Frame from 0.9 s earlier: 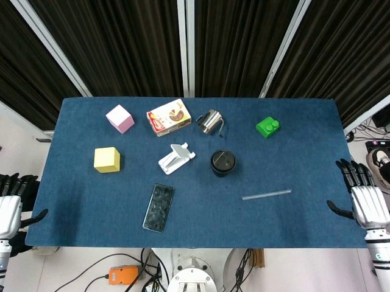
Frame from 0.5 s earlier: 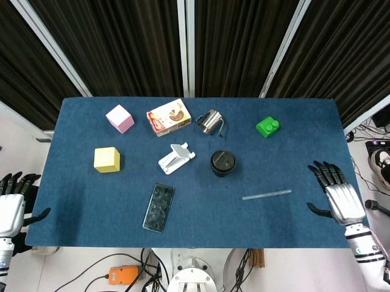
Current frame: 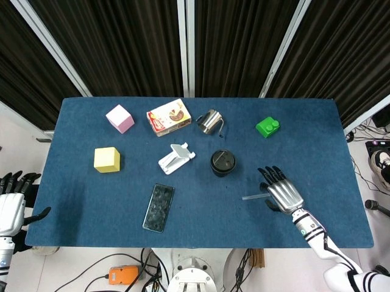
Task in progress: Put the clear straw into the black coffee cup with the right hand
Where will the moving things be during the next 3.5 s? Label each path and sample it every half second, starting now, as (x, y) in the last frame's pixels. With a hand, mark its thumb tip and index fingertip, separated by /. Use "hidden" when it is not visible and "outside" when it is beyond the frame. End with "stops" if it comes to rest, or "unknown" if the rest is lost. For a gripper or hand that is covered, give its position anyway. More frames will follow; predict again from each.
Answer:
clear straw: (267, 195) (267, 195) (261, 189) (243, 150) (224, 145) (218, 150) (221, 153) (229, 164)
right robot hand: (266, 201)/(261, 186) (261, 198)/(258, 190) (256, 192)/(255, 186) (242, 153)/(244, 146) (224, 149)/(225, 143) (218, 152)/(219, 147) (227, 167)/(216, 136) (246, 161)/(255, 122)

